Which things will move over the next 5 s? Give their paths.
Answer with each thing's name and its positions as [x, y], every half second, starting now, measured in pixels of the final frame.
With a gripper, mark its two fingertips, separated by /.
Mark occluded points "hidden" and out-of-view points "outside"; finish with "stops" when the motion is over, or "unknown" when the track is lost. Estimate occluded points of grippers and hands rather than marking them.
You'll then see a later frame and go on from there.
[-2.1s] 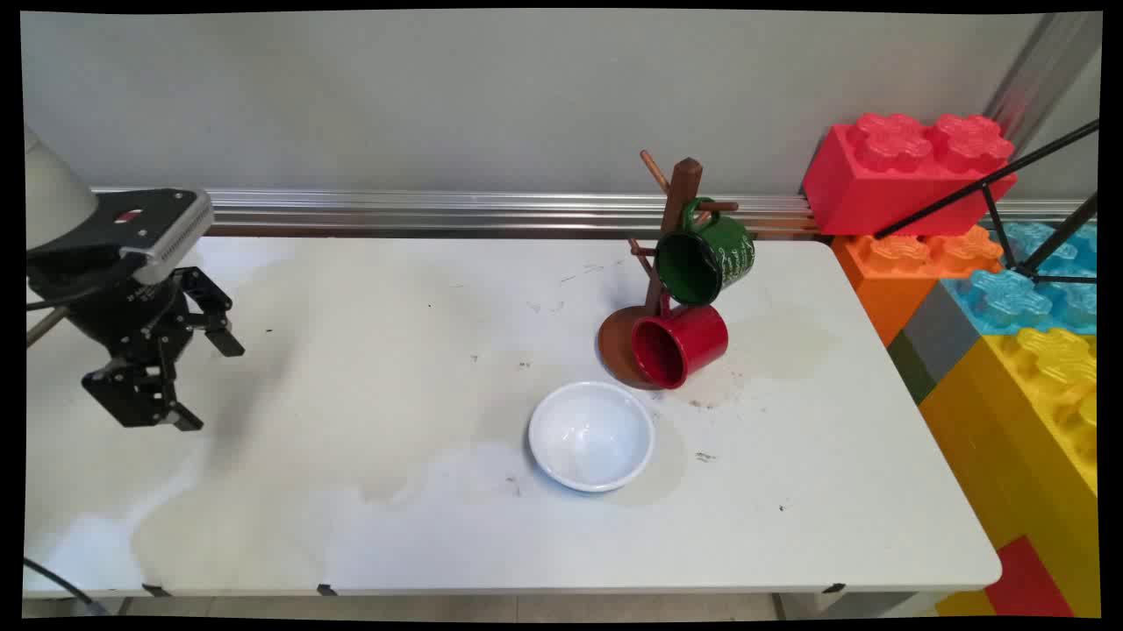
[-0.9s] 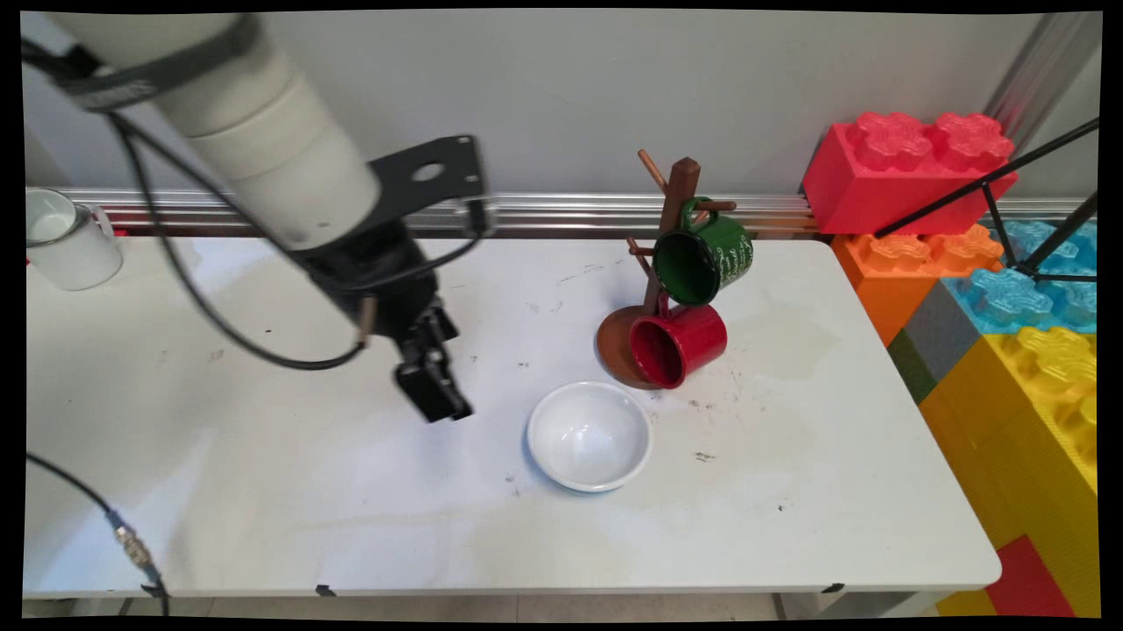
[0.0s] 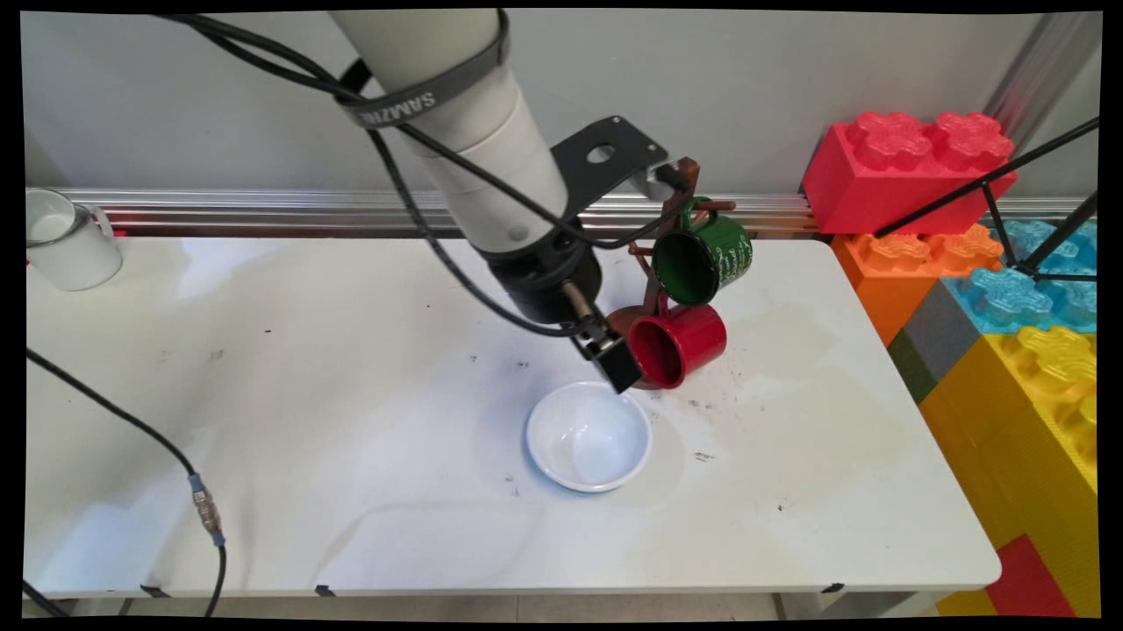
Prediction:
black robot gripper: [630, 386]/[588, 321] [673, 371]/[627, 308] [715, 336]/[669, 278] [732, 317]/[687, 264] [740, 306]/[695, 256] [748, 294]/[702, 248] [744, 281]/[708, 248] [735, 268]/[718, 254] [729, 262]/[721, 255] [725, 260]/[718, 254] [719, 258]/[712, 253]

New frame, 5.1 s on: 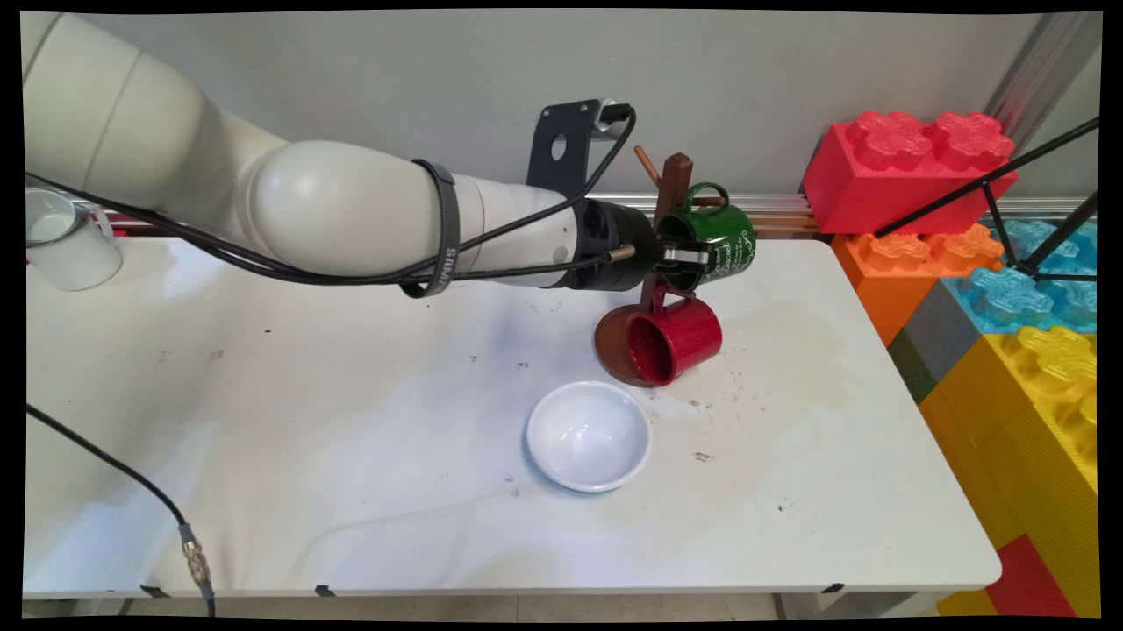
green mug with white lettering: [707, 242] [711, 241] [721, 245] [733, 252] [746, 259] [700, 253] [609, 252] [550, 255] [519, 258] [493, 266] [487, 293]
black robot gripper: [718, 258]/[711, 252] [720, 255]/[713, 250] [727, 259]/[720, 253] [736, 266]/[728, 260] [745, 273]/[736, 266] [693, 266]/[687, 259] [596, 264]/[596, 256] [534, 269]/[537, 260] [501, 272]/[505, 265] [472, 280]/[477, 274] [463, 307]/[470, 301]

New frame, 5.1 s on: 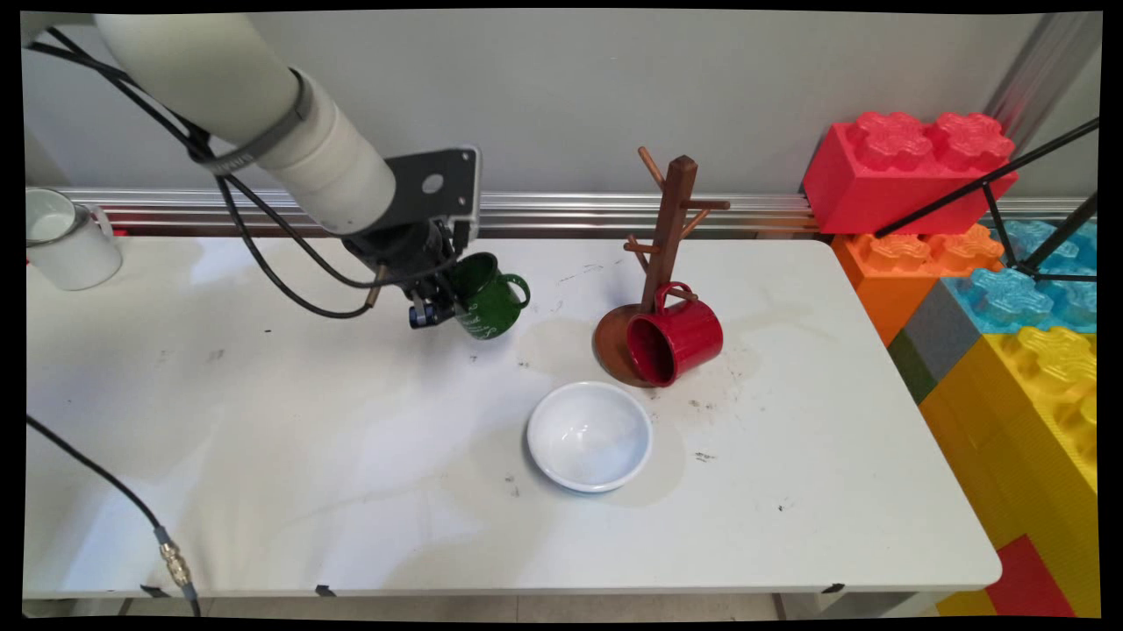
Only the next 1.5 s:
green mug with white lettering: [486, 296] [488, 307] [490, 319] [491, 328]
black robot gripper: [461, 310]/[469, 305] [464, 322]/[471, 316] [466, 333]/[473, 327] [469, 342]/[475, 337]

